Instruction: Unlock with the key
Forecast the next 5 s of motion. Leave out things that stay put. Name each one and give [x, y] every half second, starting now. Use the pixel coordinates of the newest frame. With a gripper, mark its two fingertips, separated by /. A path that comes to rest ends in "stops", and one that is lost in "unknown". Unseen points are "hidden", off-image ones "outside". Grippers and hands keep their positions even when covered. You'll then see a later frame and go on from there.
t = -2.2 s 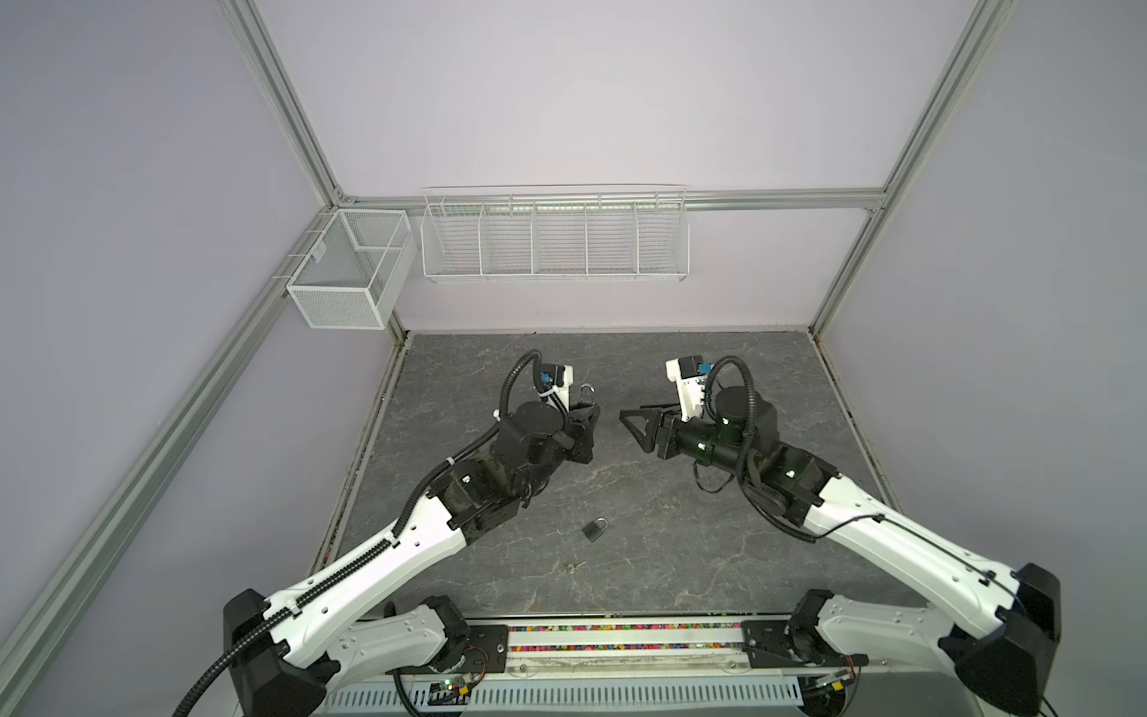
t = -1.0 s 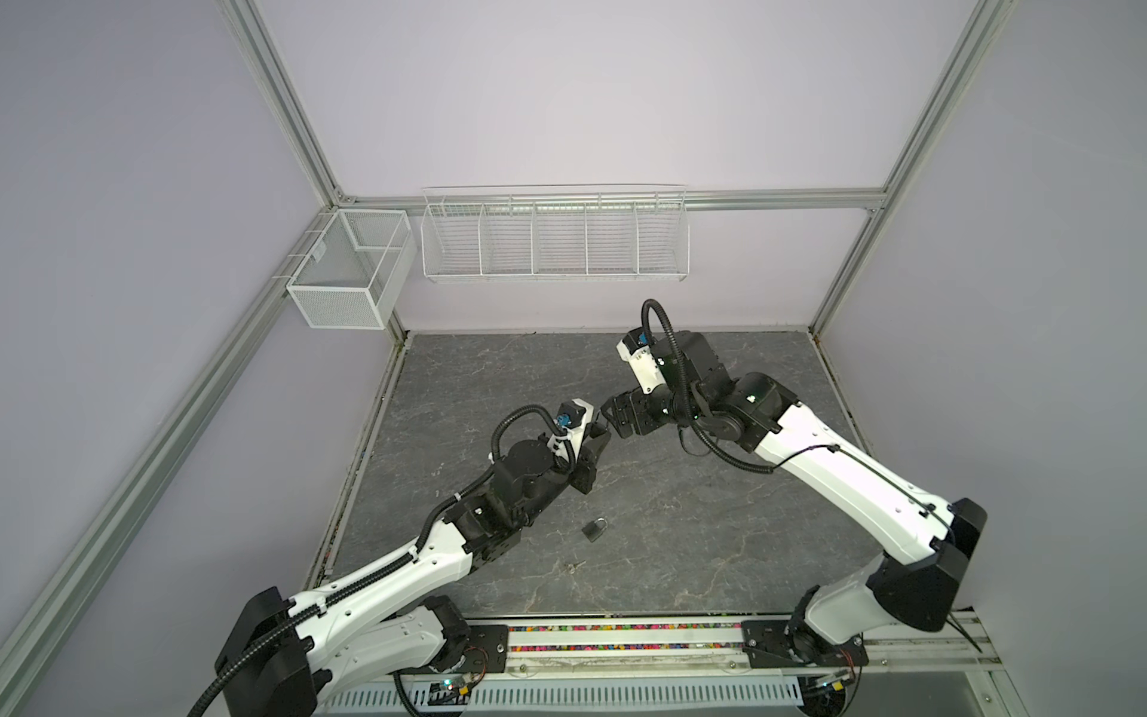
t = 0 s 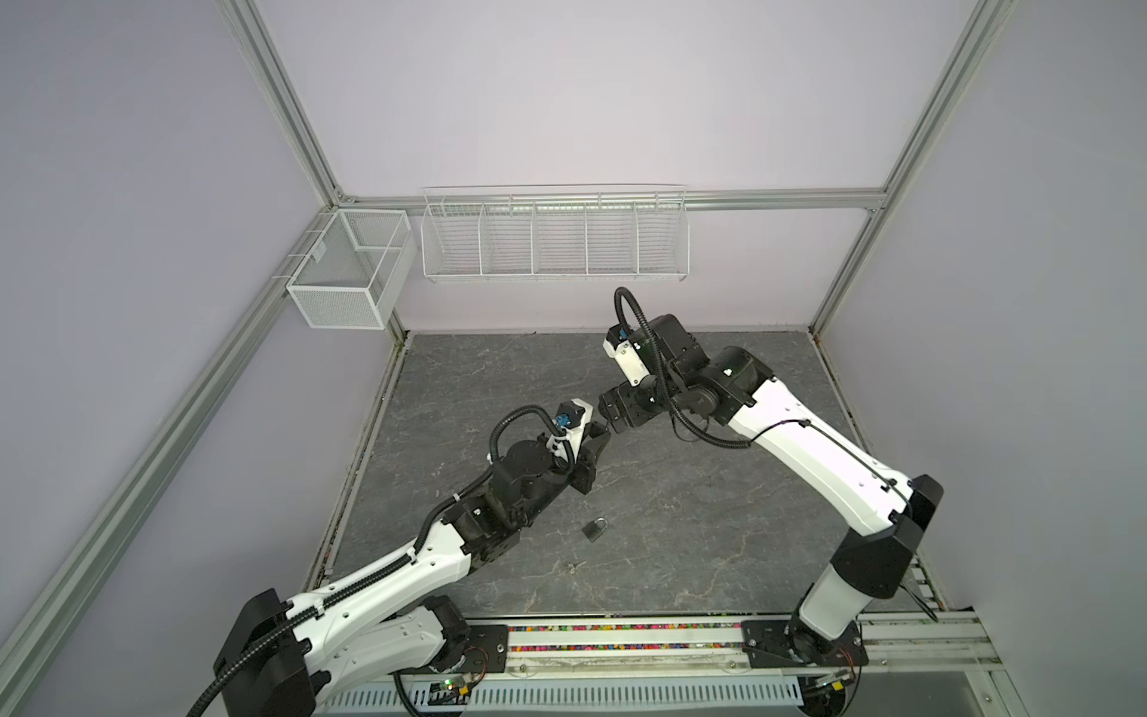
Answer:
small black padlock: [600, 425] [602, 425] [601, 426] [600, 424] [599, 416] hidden hidden hidden hidden [559, 462] [559, 462]
robot's left gripper: [593, 426]/[606, 434] [593, 426]/[606, 434] [593, 425]/[606, 433] [588, 423]/[602, 430] [584, 418]/[598, 422] [559, 451]/[572, 451] [557, 462]/[570, 461] [553, 466]/[565, 463] [542, 470]/[565, 465] [512, 449]/[543, 440] [493, 463]/[524, 453]
robot's right gripper: [602, 410]/[641, 387] [604, 405]/[645, 383] [607, 400]/[647, 379] [615, 413]/[655, 392] [640, 423]/[683, 405] [639, 467]/[681, 454] [637, 482]/[679, 470] [635, 477]/[678, 466] [636, 478]/[678, 466] [610, 503]/[650, 487] [575, 539]/[616, 523]

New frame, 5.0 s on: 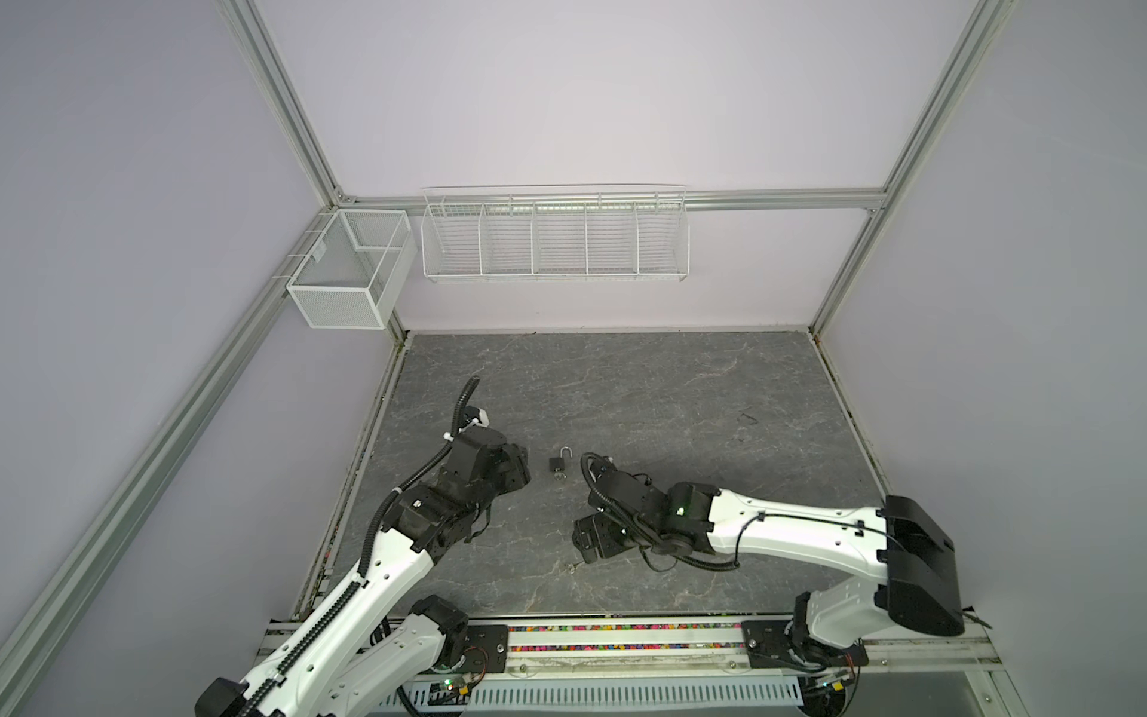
robot's left gripper: [493, 463]/[524, 453] [486, 481]/[517, 471] [480, 480]/[512, 469] [468, 483]/[500, 471] stops
robot's right gripper: [575, 539]/[616, 523] [560, 557]/[601, 548] [554, 574]/[594, 565] [539, 573]/[579, 564] [536, 553]/[570, 541] [560, 568]/[588, 554] [588, 570]/[615, 555] [575, 567]/[598, 552] [570, 569]/[586, 555] stops

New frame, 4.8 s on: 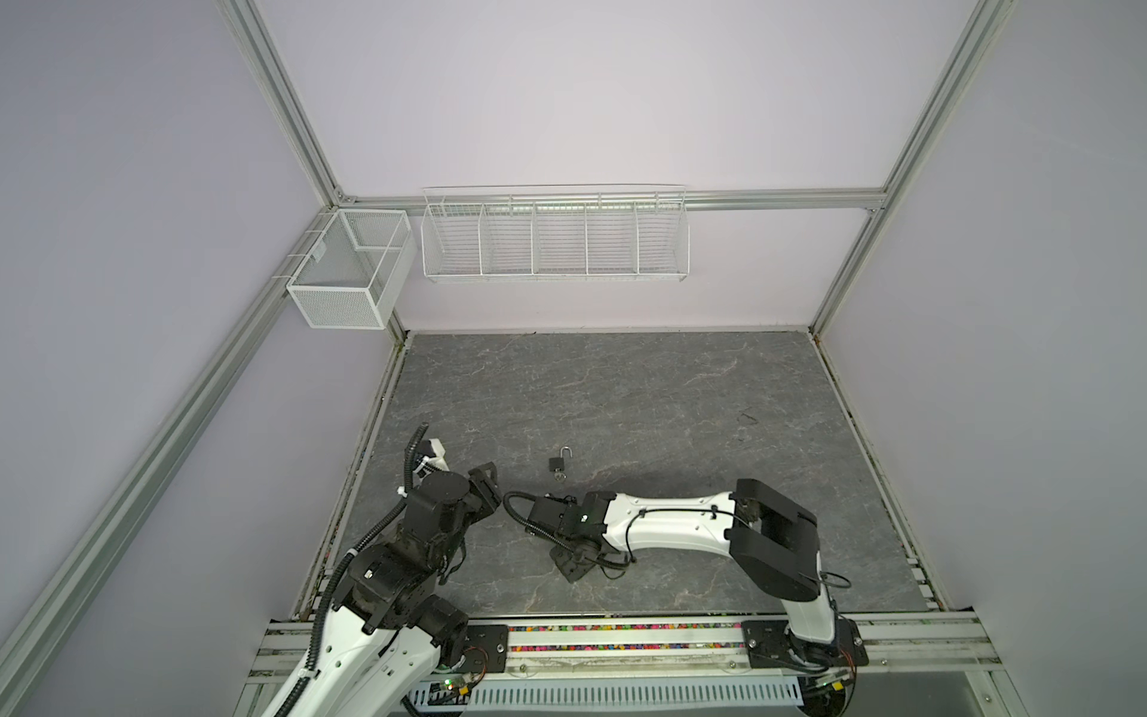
robot's left gripper: [464, 482]/[493, 467] [464, 482]/[493, 467] [468, 483]/[495, 467] [484, 477]/[508, 462] [516, 478]/[533, 460] [537, 458]/[541, 431] [539, 440]/[533, 410] stops
robot's right gripper: [573, 562]/[581, 555] [572, 561]/[575, 558] [571, 550]/[573, 549] [579, 531]/[580, 530] [592, 493]/[594, 492] [562, 440]/[564, 439] [532, 425]/[534, 424] [522, 427]/[523, 426] [526, 422]/[527, 420] [523, 427]/[525, 426] [530, 433]/[532, 431]

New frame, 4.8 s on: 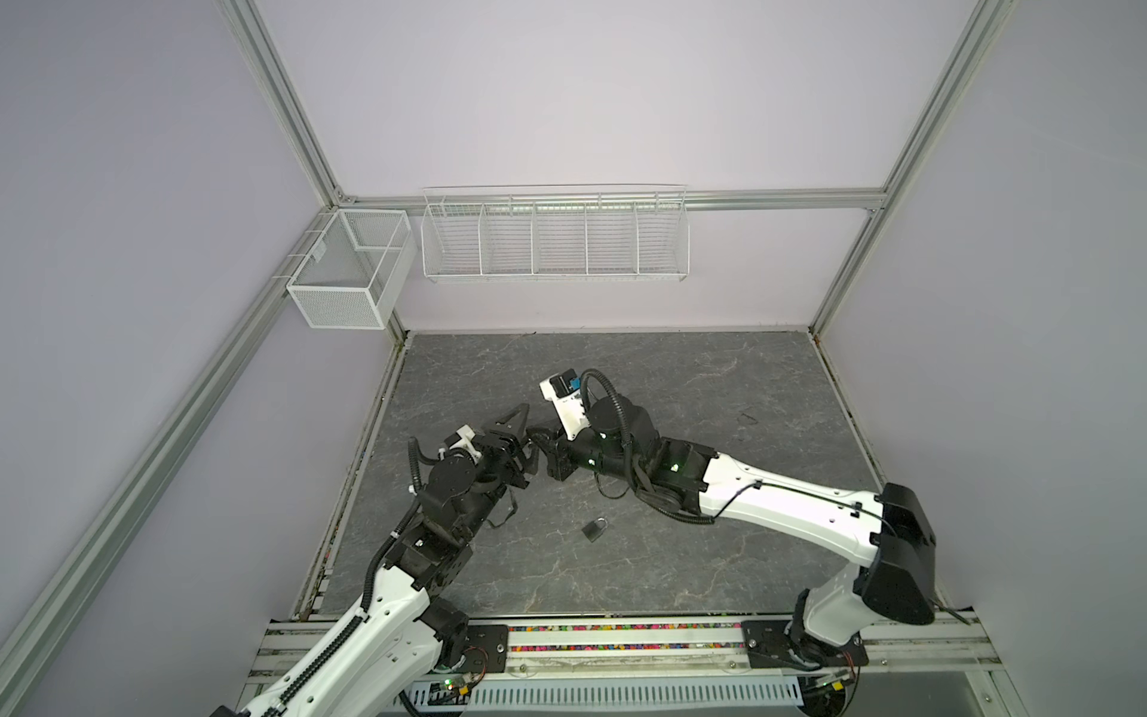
small silver key: [527, 443] [534, 443] hidden hidden [534, 450] hidden [565, 441] stops
robot's left gripper: [538, 430]/[527, 406] [536, 430]/[530, 416] [534, 425]/[532, 421] [535, 424]/[535, 422] [528, 430]/[528, 429] [530, 433]/[532, 432] [555, 427]/[557, 427] [571, 419]/[572, 419] stops
robot's right gripper: [526, 432]/[528, 431] [535, 431]/[536, 429] [535, 430]/[537, 429] [537, 433]/[540, 431] [545, 441]/[562, 430] [562, 467]/[584, 452] [574, 460]/[588, 455] [566, 453]/[569, 448] [563, 454]/[565, 451] stops

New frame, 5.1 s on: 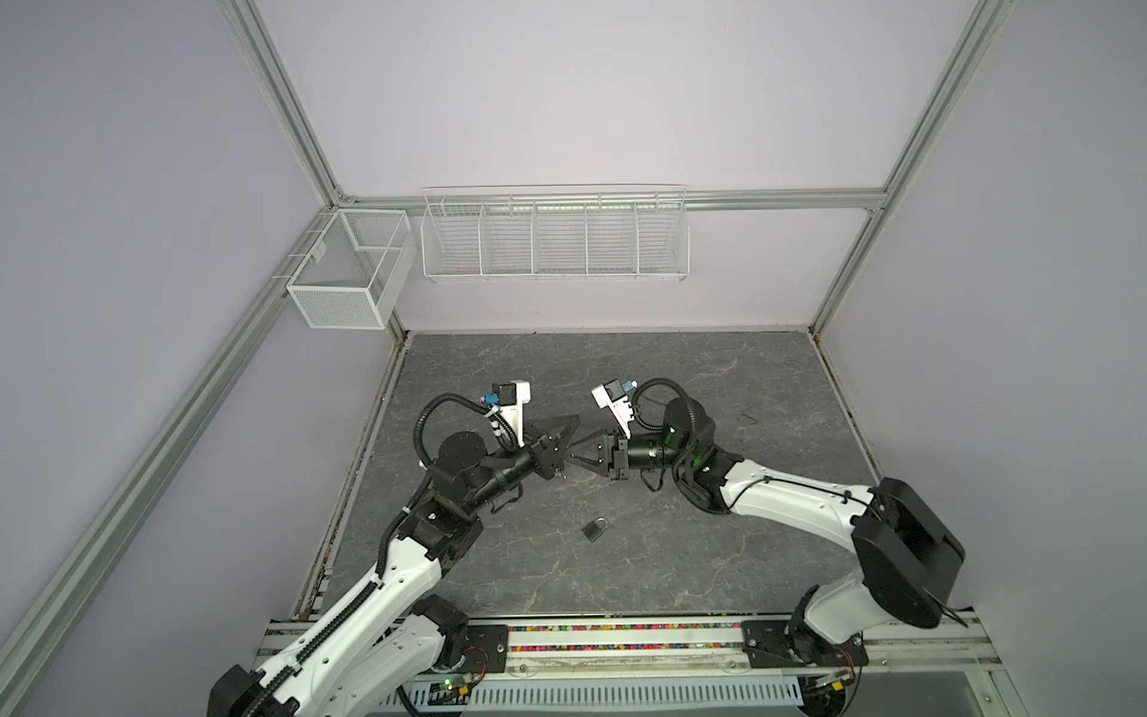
small silver key: [572, 446] [572, 448] [599, 452] [634, 471] [649, 479] [653, 480] stops
robot's left gripper: [576, 419]/[578, 419] [570, 416]/[579, 419] [538, 422]/[563, 422] [566, 486]/[596, 492] [575, 511]/[607, 518] [582, 518]/[614, 526] [593, 527]/[624, 539] [594, 535]/[620, 543] [593, 535]/[614, 539] stops
robot's right gripper: [561, 455]/[561, 454] [562, 456]/[562, 455] [599, 465]/[599, 464] [643, 485]/[644, 485] [650, 493]/[651, 493] [655, 494]/[656, 494] stops

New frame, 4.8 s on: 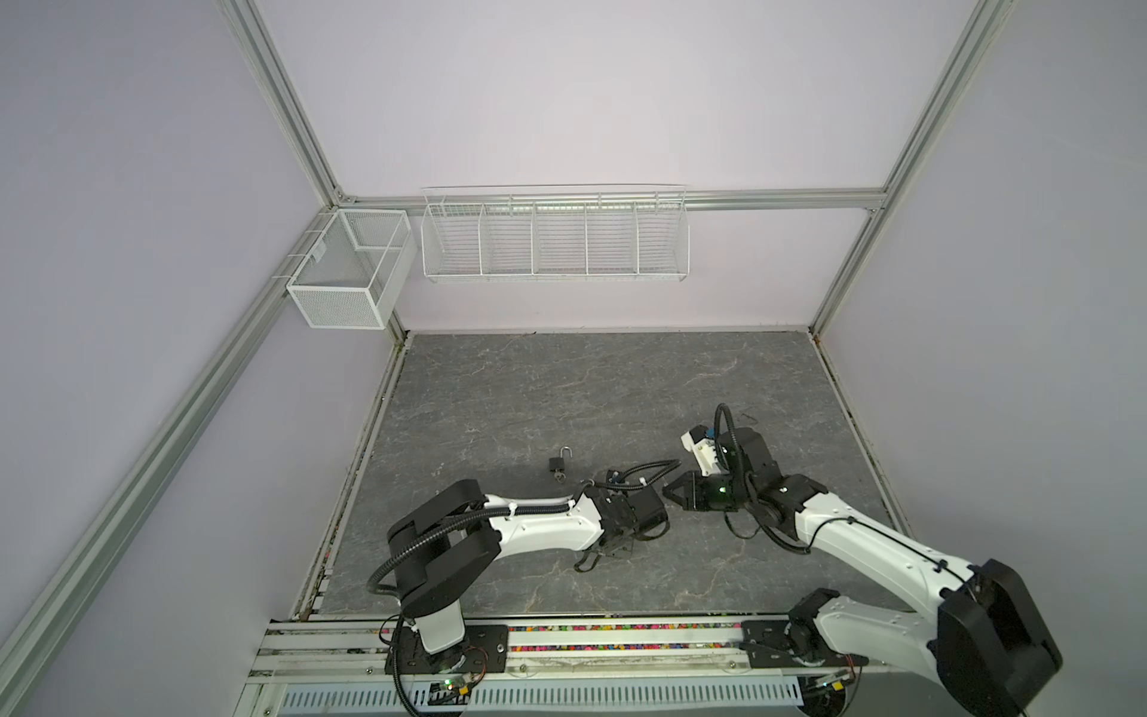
small silver key: [663, 480] [652, 484] [642, 488] [631, 491] [604, 488] hidden hidden hidden hidden hidden hidden
robot's left gripper: [596, 536]/[612, 540] [594, 534]/[609, 536] [575, 502]/[590, 500] [564, 473]/[577, 467] [571, 464]/[585, 458] stops
robot's right gripper: [663, 492]/[664, 492] [664, 492]/[665, 492] [666, 494]/[668, 494] [631, 501]/[632, 501] [594, 495]/[595, 494] [583, 491]/[584, 491] stops

